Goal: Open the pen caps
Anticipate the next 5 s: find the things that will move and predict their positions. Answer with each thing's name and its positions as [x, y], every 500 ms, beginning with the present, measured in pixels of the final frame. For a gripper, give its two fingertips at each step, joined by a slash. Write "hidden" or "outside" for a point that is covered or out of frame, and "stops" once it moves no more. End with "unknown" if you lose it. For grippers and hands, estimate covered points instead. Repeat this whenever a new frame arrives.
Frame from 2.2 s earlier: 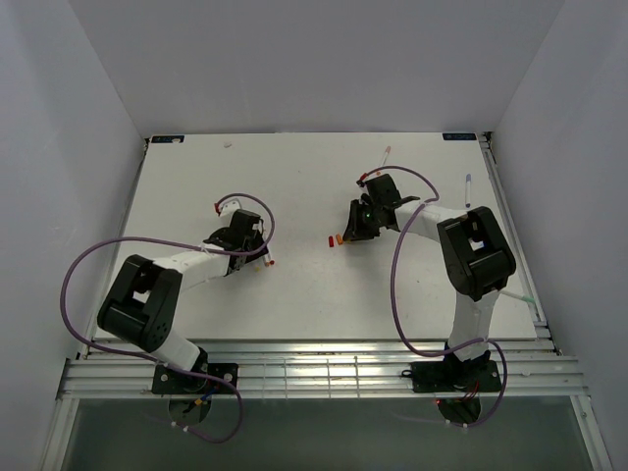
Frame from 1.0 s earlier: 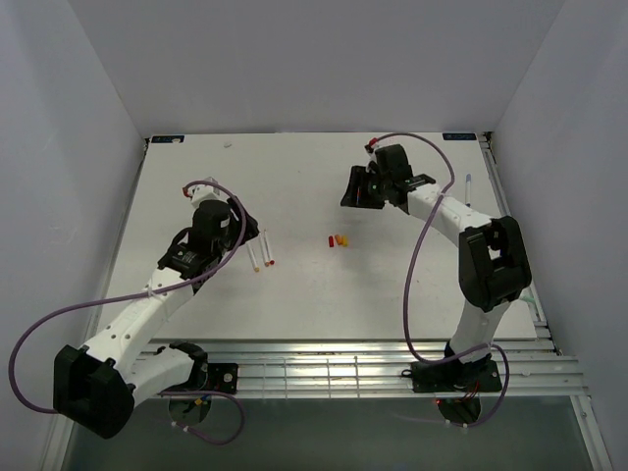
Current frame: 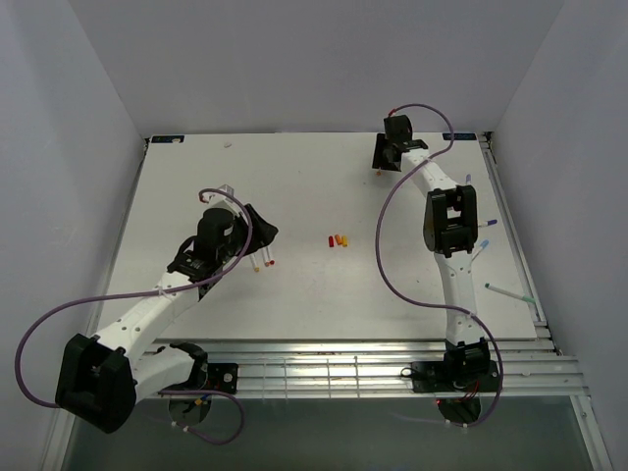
white pen with peach end: [384, 161] [384, 161] [384, 161] [387, 183] [375, 227] [344, 241] [327, 255] [319, 258] [320, 260] [319, 264] [314, 257]
peach pen cap: hidden hidden hidden [387, 172] [371, 212] [335, 226] [317, 242] [309, 243] stops
robot's left gripper: [258, 235]/[275, 228] [258, 233]/[276, 226] [261, 235]/[278, 229] [267, 239]/[283, 232] [293, 237]/[305, 230] [306, 246]/[318, 237] [310, 246]/[322, 236] [315, 240]/[321, 235] [317, 238]/[318, 237] [319, 243]/[320, 242] [308, 235]/[310, 233]
robot's right gripper: [377, 166]/[390, 168] [376, 167]/[385, 168] [381, 169]/[383, 169] [387, 191]/[389, 192] [379, 234]/[381, 235] [350, 250]/[351, 250] [332, 263]/[334, 263] [326, 266]/[327, 265] [322, 264]/[326, 263] [313, 261]/[315, 261] [307, 252]/[310, 251]

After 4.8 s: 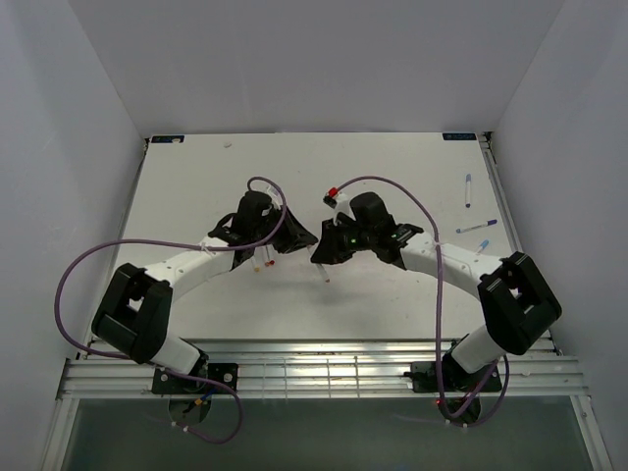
white pen with peach end: [317, 261] [308, 248] [293, 250] [291, 257] [299, 258] [280, 251] [269, 248] stops
peach pen cap: [309, 245] hidden hidden hidden hidden hidden hidden hidden [310, 251] [321, 242] [324, 244]
robot's left gripper: [315, 241]/[316, 239] [300, 229]/[303, 228] [283, 226]/[286, 225] [259, 219]/[261, 217] [247, 206]/[249, 204] [243, 216]/[245, 215] [251, 224]/[253, 223] [265, 228]/[267, 227] [309, 246]/[311, 245] [322, 239]/[324, 238] [319, 241]/[327, 238]
robot's right gripper: [311, 259]/[313, 258] [305, 247]/[307, 246] [283, 251]/[285, 250] [272, 245]/[274, 244] [307, 259]/[310, 257] [278, 251]/[281, 251] [266, 242]/[271, 241] [280, 240]/[291, 239] [402, 185]/[413, 189] [412, 217]/[423, 221] [417, 220]/[428, 225]

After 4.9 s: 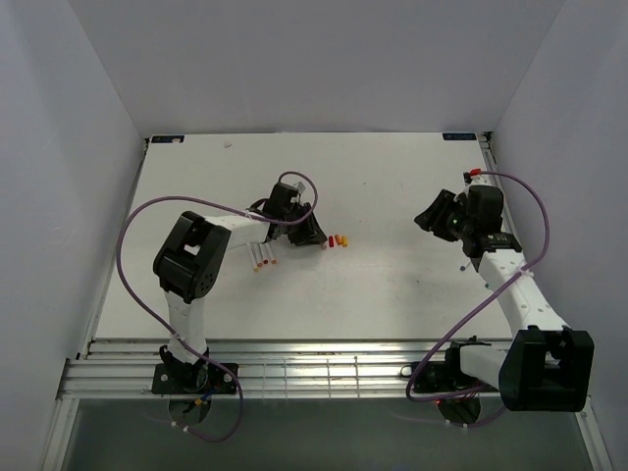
white pen with dark blue end: hidden hidden hidden [468, 190] [468, 190] [446, 185] [376, 204] [318, 267] [307, 271] [304, 272] [302, 273]
lavender-blue pen cap: hidden hidden hidden hidden hidden hidden [371, 188] [308, 251] hidden hidden hidden
robot's left gripper: [320, 241]/[326, 239] [314, 244]/[325, 240] [304, 231]/[318, 227] [302, 237]/[315, 234] [301, 243]/[314, 239] [297, 244]/[310, 241] [291, 246]/[302, 242] [293, 254]/[303, 249] [293, 257]/[303, 252] [298, 254]/[300, 253] [298, 255]/[300, 253]
robot's right gripper: [417, 218]/[428, 223] [421, 220]/[433, 226] [457, 198]/[473, 207] [465, 180]/[478, 187] [467, 191]/[474, 194] [461, 194]/[462, 195] [369, 207]/[370, 207] [315, 267]/[315, 267] [303, 270]/[304, 269] [302, 270]/[302, 269] [293, 272]/[298, 269]

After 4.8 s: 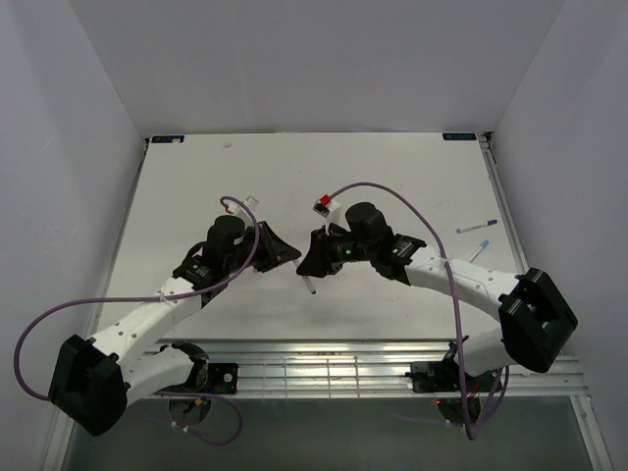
white pen with dark blue end: [302, 273] [302, 273] [303, 265] [310, 269] [309, 281] [317, 244] [292, 241] [277, 242] [272, 246] stops
robot's left gripper: [298, 254]/[300, 253] [298, 255]/[300, 254] [299, 247]/[301, 245] [296, 239]/[298, 238] [274, 235]/[276, 234] [247, 257]/[250, 256] [247, 257]/[249, 256] [248, 258]/[250, 256] [258, 260]/[260, 258] [287, 264]/[289, 263] [315, 250]/[317, 249]
robot's right gripper: [296, 270]/[301, 267] [294, 272]/[294, 271] [302, 260]/[305, 259] [301, 274]/[303, 272] [302, 272]/[303, 271] [308, 244]/[310, 243] [279, 237]/[281, 236] [265, 239]/[269, 238] [268, 240]/[278, 238] [339, 211]/[349, 211] [390, 226]/[401, 228]

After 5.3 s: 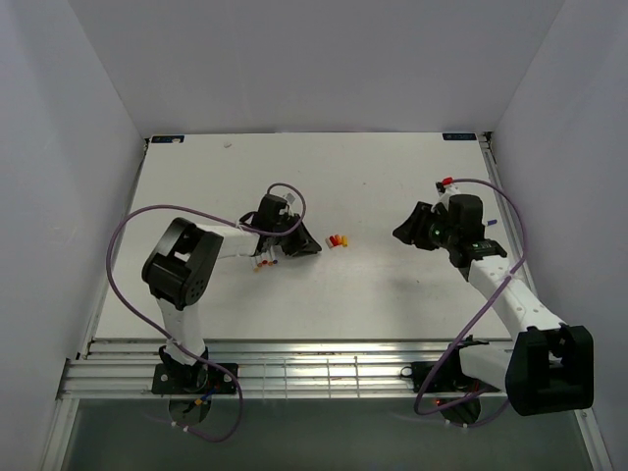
white pen with purple end: [477, 227] [477, 227] [477, 227] [477, 227] [477, 227] [478, 227] [474, 227] [406, 221] [344, 243] [314, 268] [310, 270]
purple pen cap: [492, 223] [492, 223] hidden [492, 223] [492, 223] hidden hidden [373, 200] [337, 227] [303, 252] hidden
robot's left gripper: [318, 250]/[320, 249] [317, 250]/[326, 244] [309, 253]/[319, 247] [303, 249]/[314, 244] [302, 258]/[314, 253] [303, 258]/[315, 252] [303, 260]/[314, 255] [296, 251]/[308, 246] [304, 251]/[314, 245] [302, 256]/[312, 250] [300, 257]/[308, 252]
robot's right gripper: [395, 231]/[405, 234] [400, 231]/[411, 234] [431, 231]/[442, 237] [458, 208]/[468, 217] [469, 215]/[477, 223] [468, 228]/[474, 235] [469, 229]/[470, 230] [409, 227]/[410, 227] [336, 260]/[336, 260] [317, 274]/[317, 274] [313, 275]/[314, 275]

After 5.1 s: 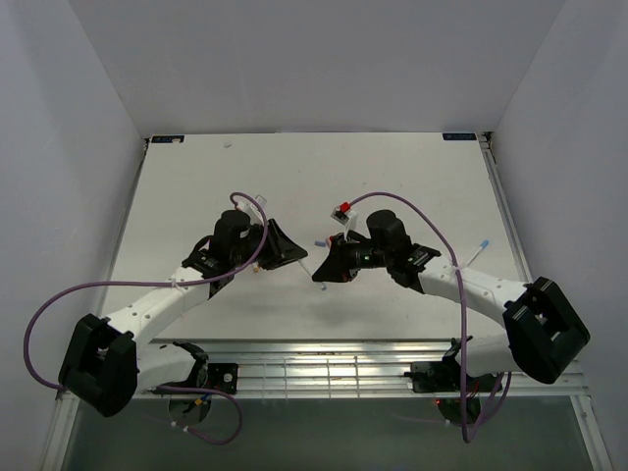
white pen with purple end: [309, 271] [306, 272] [305, 273] [304, 261] [281, 263] [278, 262] [287, 275] [283, 277] [281, 248] [279, 238] [279, 241]
robot's left gripper: [301, 256]/[306, 253] [303, 253]/[304, 252] [301, 255]/[303, 254] [298, 242]/[300, 241] [277, 247]/[279, 245] [271, 245]/[273, 243] [254, 216]/[256, 215] [235, 211]/[237, 209] [241, 234]/[243, 233] [246, 237]/[248, 236] [258, 239]/[260, 238]
robot's right gripper: [312, 276]/[313, 276] [304, 275]/[307, 273] [296, 272]/[297, 271] [300, 259]/[302, 257] [274, 266]/[275, 265] [278, 261]/[280, 260] [276, 297]/[277, 296] [279, 264]/[281, 264] [279, 240]/[281, 240] [276, 236]/[282, 235] [290, 236]/[302, 235]

